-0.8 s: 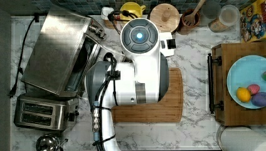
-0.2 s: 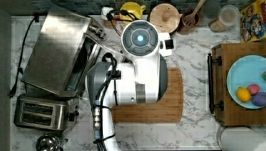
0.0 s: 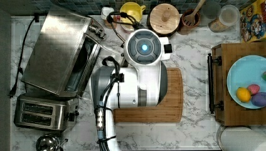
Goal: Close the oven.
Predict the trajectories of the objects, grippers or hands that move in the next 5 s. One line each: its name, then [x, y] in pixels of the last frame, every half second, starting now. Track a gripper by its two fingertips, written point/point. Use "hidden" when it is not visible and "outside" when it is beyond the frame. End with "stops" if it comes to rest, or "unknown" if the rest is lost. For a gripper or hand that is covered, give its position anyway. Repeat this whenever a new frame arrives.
gripper: [138, 58]/[135, 55] [136, 72]/[133, 71] [135, 77]/[132, 76] [135, 86]/[133, 85] [135, 90]/[132, 89] [130, 92]/[127, 91] [125, 85]/[122, 85] [126, 79]/[123, 78] [124, 81]/[122, 80] [124, 84]/[122, 83] [122, 84]/[120, 83]

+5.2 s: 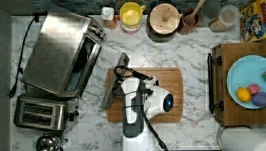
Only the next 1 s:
toaster oven glass door: [103, 75] [97, 72] [84, 65]
gripper: [121, 83]/[118, 83] [110, 78]/[106, 78] [90, 68]/[86, 67]

